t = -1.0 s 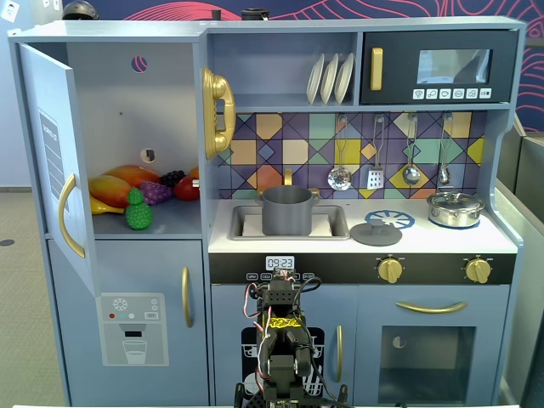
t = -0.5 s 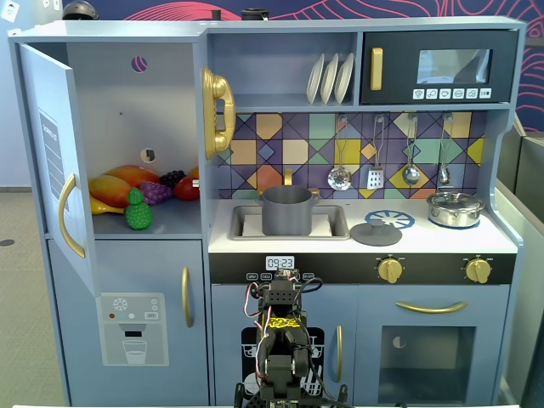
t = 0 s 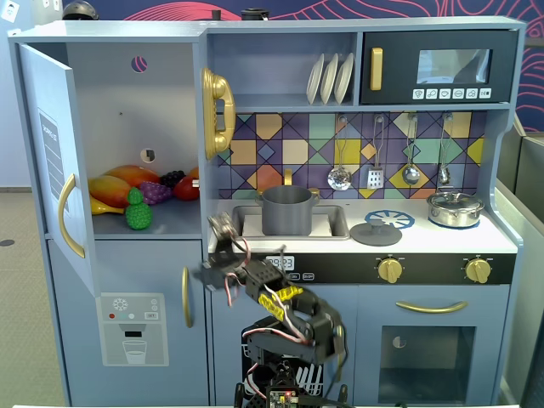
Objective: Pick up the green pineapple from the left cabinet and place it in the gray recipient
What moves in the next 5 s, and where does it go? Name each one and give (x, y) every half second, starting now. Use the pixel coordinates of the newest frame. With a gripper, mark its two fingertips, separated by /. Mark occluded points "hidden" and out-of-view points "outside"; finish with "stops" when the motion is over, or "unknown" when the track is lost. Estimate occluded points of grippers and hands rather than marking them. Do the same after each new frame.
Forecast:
green toy pineapple: (139, 211) (139, 211) (139, 211) (139, 211) (139, 211) (137, 208) (139, 188) (180, 146) hidden hidden hidden
black robot gripper: (191, 273)/(195, 272) (155, 237)/(159, 235) (136, 231)/(160, 226) (124, 227)/(157, 219) (114, 222)/(152, 210) (112, 217)/(148, 205) (125, 199)/(151, 188) (179, 154)/(207, 144) (253, 158)/(279, 157) (273, 176)/(297, 176) (269, 185)/(300, 191)

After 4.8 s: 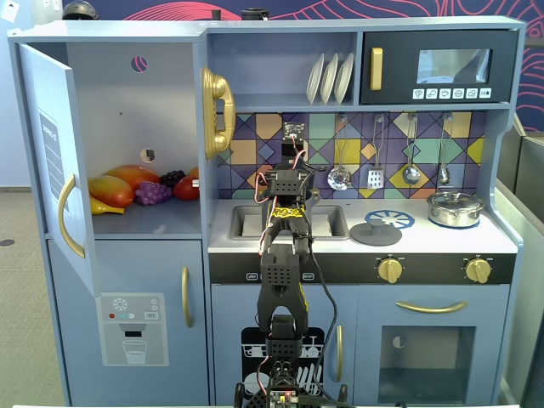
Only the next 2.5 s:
black robot gripper: (269, 179)/(303, 186) (269, 195)/(295, 199) (281, 283)/(288, 283) (281, 290)/(288, 290) (281, 297)/(287, 297) (281, 304)/(286, 304)

